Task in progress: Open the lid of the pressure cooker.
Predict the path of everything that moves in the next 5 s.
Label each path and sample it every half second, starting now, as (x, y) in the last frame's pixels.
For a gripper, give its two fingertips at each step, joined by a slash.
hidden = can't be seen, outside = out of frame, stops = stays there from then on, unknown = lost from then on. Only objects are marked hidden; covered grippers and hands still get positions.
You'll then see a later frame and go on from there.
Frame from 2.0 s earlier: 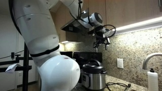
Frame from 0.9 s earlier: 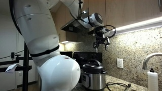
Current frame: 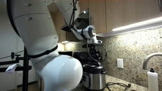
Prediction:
gripper: (99, 61)/(91, 61) (100, 59)/(92, 59) (102, 58)/(93, 60) (104, 58)/(96, 60) (98, 60)/(91, 61) (94, 60)/(88, 61) (95, 59)/(89, 59) (97, 60)/(90, 59) (96, 58)/(89, 58) (97, 61)/(90, 62) (97, 63)/(91, 63)

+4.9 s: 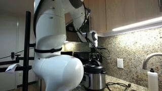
gripper: (97, 63)/(91, 63) (97, 62)/(91, 63) (97, 62)/(91, 63) (97, 63)/(92, 63) (95, 63)/(92, 63) (95, 63)/(92, 63) (95, 63)/(92, 63) (95, 63)/(93, 63) (96, 63)/(95, 63) (97, 63)/(96, 63) (97, 65)/(97, 65)

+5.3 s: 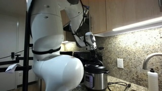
black pressure cooker lid: (95, 67) (96, 67) (98, 67) (99, 68) (99, 68) (99, 68) (99, 68) (98, 67) (97, 67) (97, 67) (96, 67)
steel pressure cooker body: (96, 81) (96, 81) (98, 81) (99, 82) (99, 82) (99, 82) (99, 82) (99, 82) (98, 81) (97, 81) (96, 80)
gripper: (97, 65)/(98, 66) (97, 65)/(98, 66) (99, 65)/(101, 65) (99, 65)/(102, 65) (99, 64)/(100, 64) (100, 64)/(100, 65) (99, 64)/(99, 64) (97, 64)/(96, 65) (97, 64)/(95, 64) (96, 63)/(93, 64) (96, 63)/(93, 63)

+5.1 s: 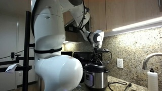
gripper: (96, 63)/(93, 63) (95, 63)/(92, 63) (95, 63)/(93, 63) (97, 63)/(96, 64) (97, 63)/(97, 64) (96, 63)/(97, 64) (96, 63)/(98, 63) stops

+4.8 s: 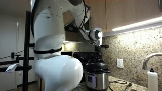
black pressure cooker lid: (96, 65) (96, 64) (96, 61) (96, 60) (96, 59) (97, 58) (95, 61) (92, 66) hidden hidden hidden
gripper: (97, 61)/(98, 62) (97, 61)/(98, 62) (97, 58)/(98, 60) (97, 55)/(98, 57) (96, 54)/(96, 55) (96, 54)/(96, 55) (95, 52)/(96, 54) (95, 51)/(95, 52) (94, 51)/(94, 53) (95, 56)/(95, 58) (88, 63)/(87, 64)

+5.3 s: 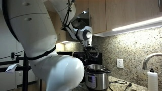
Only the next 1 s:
gripper: (86, 62)/(85, 63) (87, 58)/(85, 59) (89, 55)/(86, 56)

